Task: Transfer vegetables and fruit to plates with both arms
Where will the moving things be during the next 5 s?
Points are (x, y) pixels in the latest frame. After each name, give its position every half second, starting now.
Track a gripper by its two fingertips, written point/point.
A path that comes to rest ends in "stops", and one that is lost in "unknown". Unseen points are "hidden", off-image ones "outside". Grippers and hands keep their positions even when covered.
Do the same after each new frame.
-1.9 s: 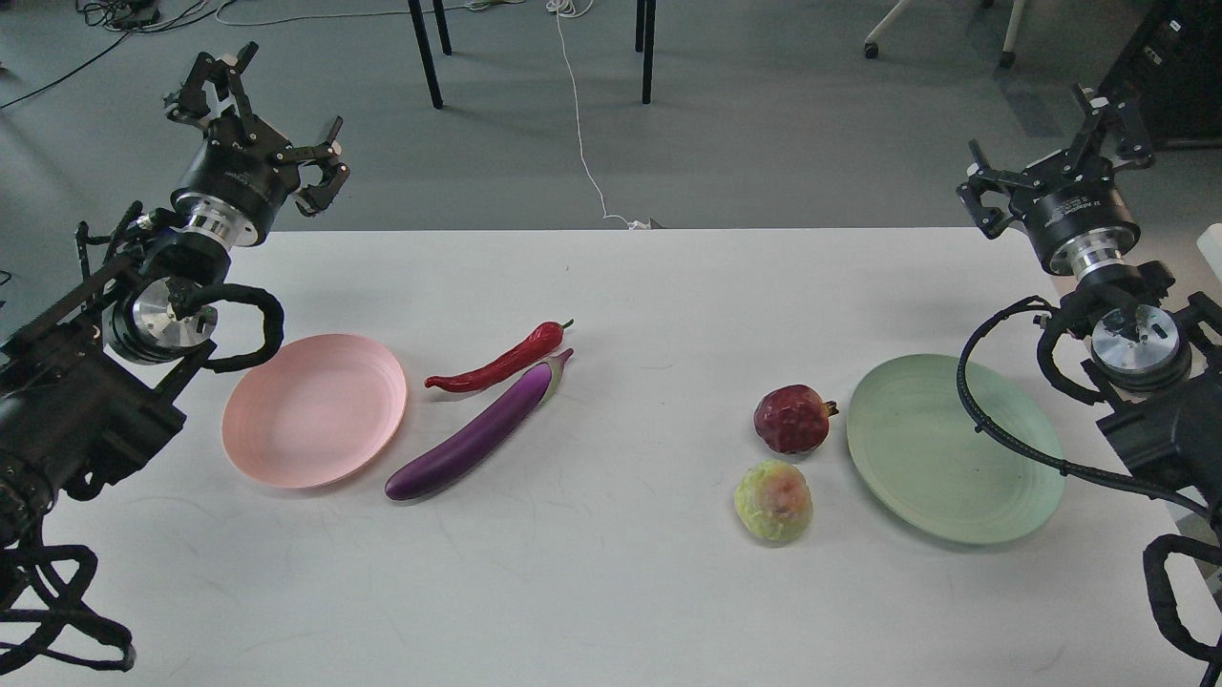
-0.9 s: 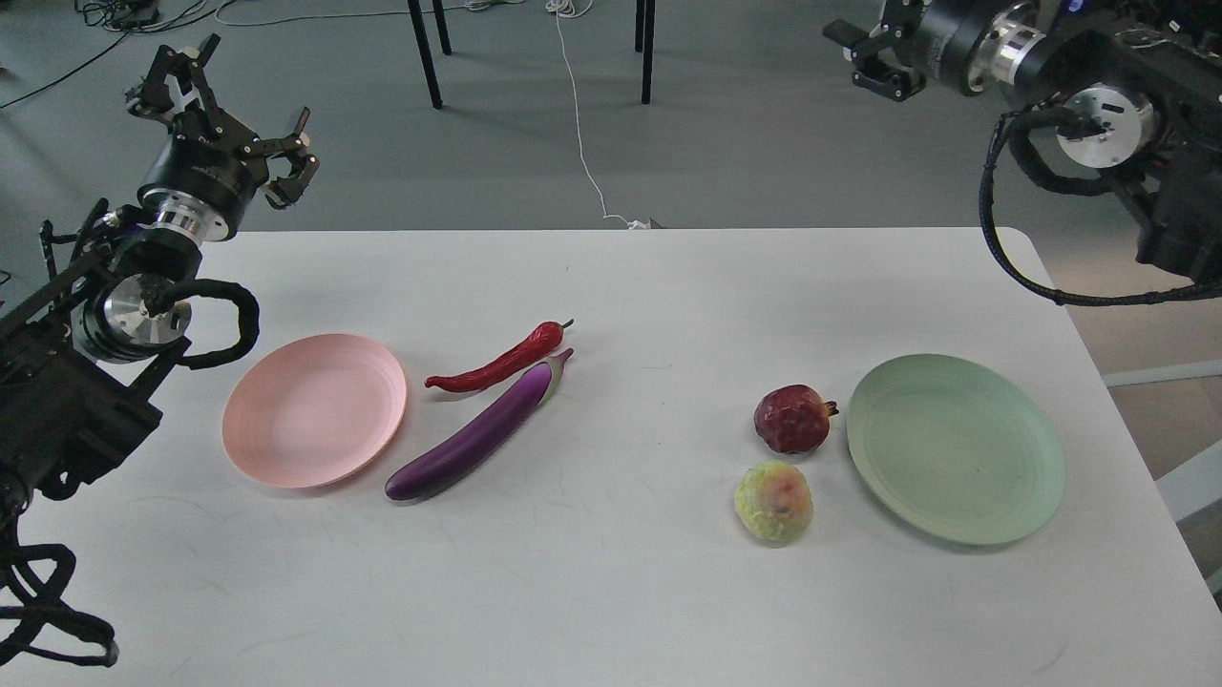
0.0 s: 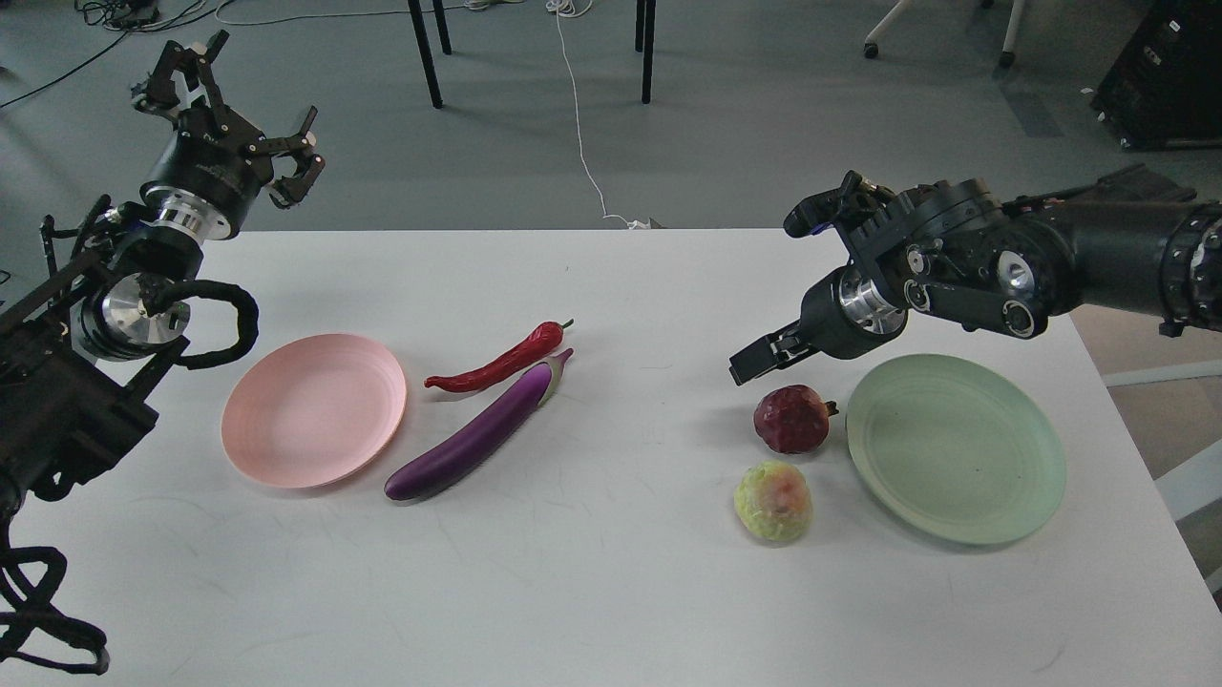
dark red pomegranate: (792, 420) (792, 420) (811, 361) (905, 374) (965, 388) (964, 387) hidden (964, 387) stops
yellow-green peach: (773, 502) (773, 502) (773, 502) (773, 502) (773, 502) (773, 502) (778, 497) (828, 409) (930, 438) (945, 445) (945, 445)
robot's left gripper: (225, 39)/(310, 106) (223, 41)/(308, 108) (219, 42)/(304, 109) (223, 41)/(308, 108) (224, 42)/(308, 109) (221, 39)/(305, 107) (192, 34)/(278, 103) (186, 32)/(273, 102) (193, 30)/(279, 100) (215, 40)/(295, 112) (402, 32)/(413, 113)
robot's right gripper: (739, 379)/(800, 355) (765, 416)/(816, 393) (786, 363)/(818, 351) (929, 357)/(970, 344) (921, 387)/(989, 367) (770, 415)/(829, 388) (760, 500)/(801, 475) (783, 409)/(816, 390) (923, 455)/(979, 421) (884, 343)/(949, 328) (913, 36)/(929, 107)

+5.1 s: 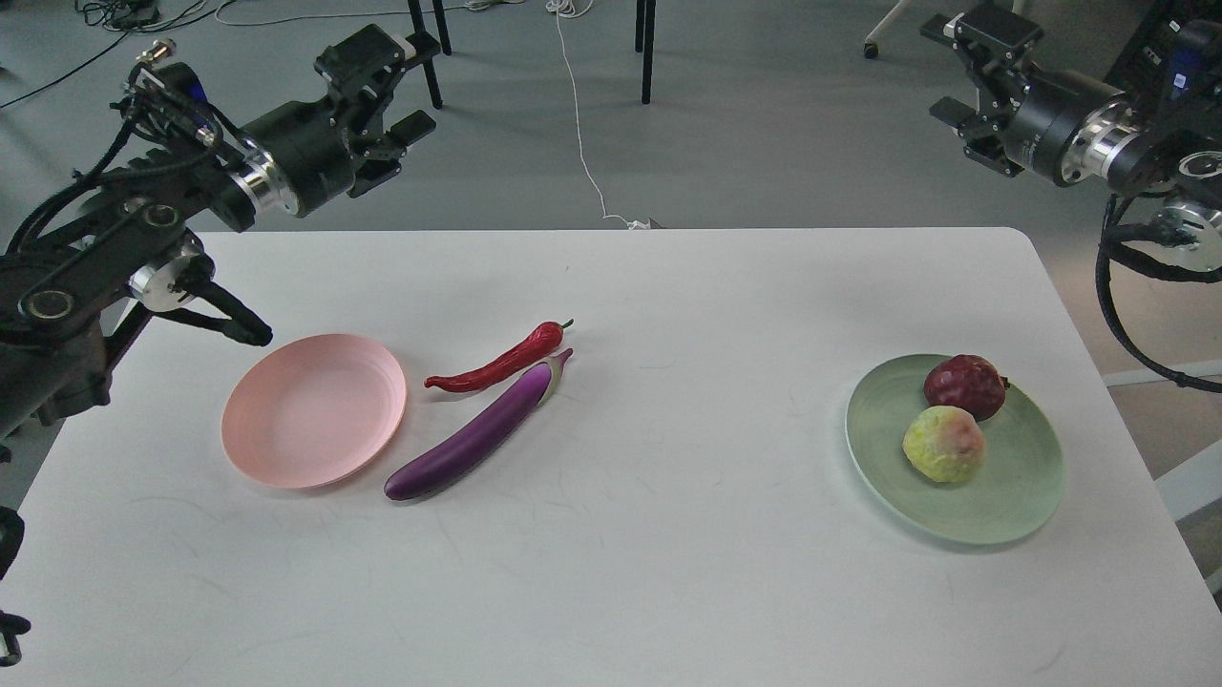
purple eggplant: (479, 433) (479, 433) (479, 433) (476, 396) (292, 390) (275, 407) (285, 412) (290, 414) hidden hidden hidden
red chili pepper: (504, 363) (504, 363) (504, 363) (504, 363) (504, 363) (504, 363) (504, 363) (504, 363) (506, 362) (508, 361) (444, 378)
robot's left gripper: (451, 60)/(443, 129) (556, 312)/(514, 297) (506, 439)/(480, 403) (494, 422)/(484, 410) (312, 383)/(290, 373) (299, 416)/(248, 397) (417, 252)/(368, 229) (551, 357)/(520, 327) (515, 390)/(489, 367) (500, 380)/(493, 375) (392, 373)/(384, 367)
robot's right gripper: (937, 22)/(936, 101) (1067, 60)/(990, 135) (1114, 142)/(1033, 204) (1121, 137)/(1037, 198) (1103, 141)/(1020, 201) (1070, 159)/(996, 221) (1068, 157)/(994, 219) (1071, 161)/(996, 223) stops

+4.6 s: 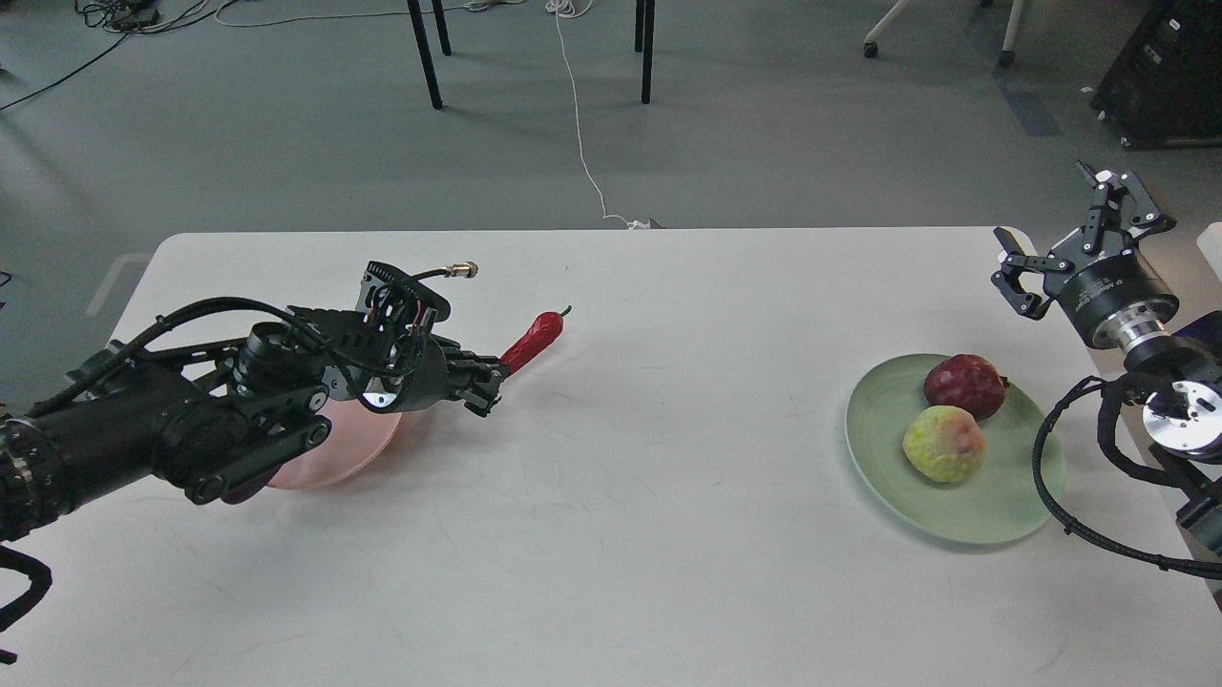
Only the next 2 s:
red chili pepper: (506, 361) (419, 385) (341, 413) (350, 428) (351, 427)
robot's left gripper: (501, 381)/(495, 377) (326, 405)/(317, 399) (338, 444)/(293, 418) (381, 322)/(328, 330) (306, 58)/(329, 140)
robot's right gripper: (1077, 166)/(1001, 227) (1068, 170)/(994, 230) (1077, 157)/(1000, 218) (1072, 151)/(995, 212) (1136, 108)/(1043, 167)

